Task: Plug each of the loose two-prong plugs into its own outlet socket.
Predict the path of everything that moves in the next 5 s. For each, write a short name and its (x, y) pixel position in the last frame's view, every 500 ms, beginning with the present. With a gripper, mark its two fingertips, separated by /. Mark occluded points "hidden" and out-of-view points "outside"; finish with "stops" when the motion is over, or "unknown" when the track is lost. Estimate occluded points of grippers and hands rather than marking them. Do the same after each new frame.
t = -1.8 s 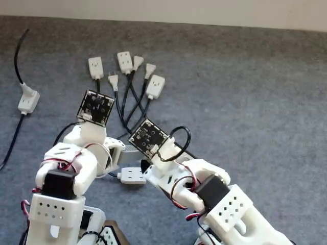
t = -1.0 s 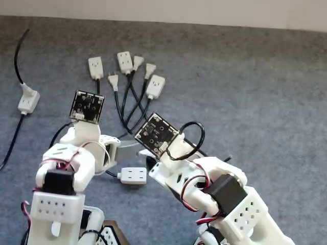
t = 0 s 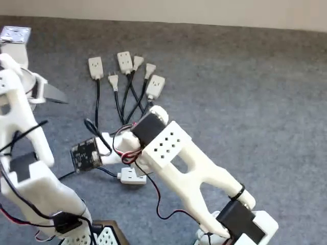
white two-prong plug with black cord: (141, 170) (141, 173) hidden hidden hidden hidden (143, 177) (142, 175) stops
left gripper: (68, 103)/(34, 109) (62, 103)/(29, 110) (60, 104)/(27, 111) (60, 104)/(27, 111) (59, 104)/(27, 111) (60, 104)/(27, 111) (68, 105)/(33, 111) (89, 116)/(53, 122) (106, 154)/(74, 148) (113, 196)/(93, 174) (122, 189)/(110, 168)
right gripper: (140, 176)/(142, 165) (141, 178)/(140, 168) (142, 179)/(140, 169) (142, 180)/(140, 170) (142, 180)/(140, 170) (142, 181)/(140, 171) (142, 183)/(142, 168) (151, 144)/(157, 132) (177, 120)/(188, 112) (204, 134)/(215, 130) (199, 152)/(209, 149)

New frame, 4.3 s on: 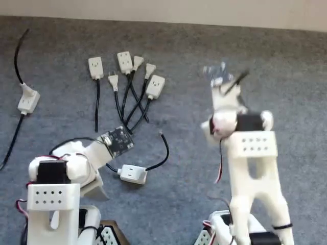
white outlet socket with curved black cord: (133, 174) (133, 174) (133, 174) (134, 172) (133, 167) (126, 150) hidden hidden hidden hidden hidden
white two-prong plug with black cord: (142, 173) (142, 173) (142, 173) (143, 170) (142, 163) (133, 145) hidden hidden (3, 112) hidden hidden
left gripper: (109, 199)/(86, 176) (118, 192)/(103, 170) (128, 185)/(121, 164) (130, 182)/(127, 164) (130, 175)/(129, 160) (108, 155)/(101, 142) (35, 137)/(23, 129) (21, 134)/(12, 127) (8, 132)/(0, 124) (17, 90)/(1, 94) (40, 64)/(19, 75)
right gripper: (206, 127)/(217, 122) (201, 145)/(212, 141) (196, 163)/(206, 160) (196, 163)/(206, 160) (195, 164)/(205, 160) (194, 166)/(203, 162) stops

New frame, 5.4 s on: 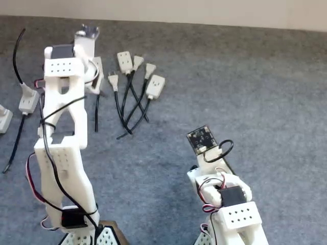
white outlet socket with straight black cord: (96, 68) hidden hidden hidden (112, 127) (112, 128) (113, 129) (113, 130) (100, 132) (95, 132) (96, 132)
left gripper: (106, 96)/(86, 95) (101, 112)/(92, 109) (97, 117)/(93, 115) (99, 135)/(94, 131) (96, 146)/(88, 142) (110, 130)/(100, 129) (125, 131)/(107, 128) (124, 131)/(107, 127) (108, 133)/(91, 129) (104, 133)/(87, 130) (103, 132)/(88, 128)

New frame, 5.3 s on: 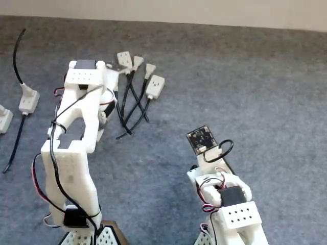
white outlet socket with straight black cord: (97, 131) (95, 131) (91, 131) (86, 132) (104, 157) (118, 181) (118, 206) (118, 210) (117, 204) (117, 198) (117, 194)
left gripper: (104, 130)/(90, 126) (108, 134)/(89, 127) (108, 137)/(85, 128) (99, 141)/(79, 131) (107, 169)/(99, 153) (112, 195)/(114, 173) (116, 196)/(117, 175) (110, 214)/(112, 194) (110, 198)/(111, 178) (109, 181)/(109, 162) (112, 188)/(111, 169)

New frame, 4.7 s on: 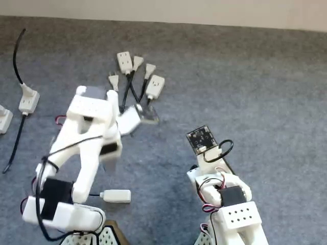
white outlet socket with straight black cord: (117, 196) (118, 193) (119, 190) (119, 189) (120, 185) (121, 179) (122, 174) stops
white two-prong plug with black cord: (138, 62) (138, 62) (138, 62) (138, 62) (138, 62) (138, 62) (138, 62) (138, 62) (138, 62) (138, 64) (156, 80)
left gripper: (109, 174)/(108, 156) (114, 197)/(113, 178) (115, 176)/(114, 158) (111, 182)/(110, 162) (112, 182)/(110, 163) (114, 179)/(112, 161) (117, 175)/(113, 159) (120, 115)/(109, 112) (124, 104)/(112, 102) (119, 102)/(114, 101) (121, 102)/(116, 100)

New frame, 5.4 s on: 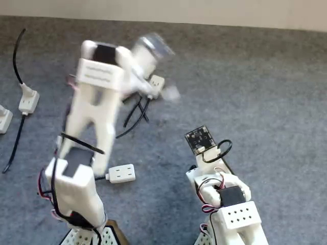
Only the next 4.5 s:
white two-prong plug with black cord: (148, 89) (164, 112) (181, 136) (184, 140) (184, 140) (184, 140) (184, 140) (184, 138) hidden hidden
white two-prong plug with black cord: (171, 93) (187, 116) (204, 139) hidden hidden hidden hidden hidden (162, 119) (153, 130)
left gripper: (123, 103)/(119, 99) (121, 108)/(112, 101) (119, 114)/(106, 103) (112, 126)/(95, 118) (105, 133)/(86, 128) (104, 134)/(84, 130) (104, 134)/(84, 130) (104, 134)/(85, 130) (94, 130)/(77, 127) (112, 145)/(90, 152)
right gripper: (193, 166)/(202, 162) (204, 168)/(213, 165) (216, 171)/(225, 167) (203, 162)/(210, 150) (204, 154)/(208, 138) (205, 152)/(208, 139) (205, 152)/(207, 141) (204, 136)/(209, 127) (174, 123)/(183, 116) (147, 131)/(156, 125)

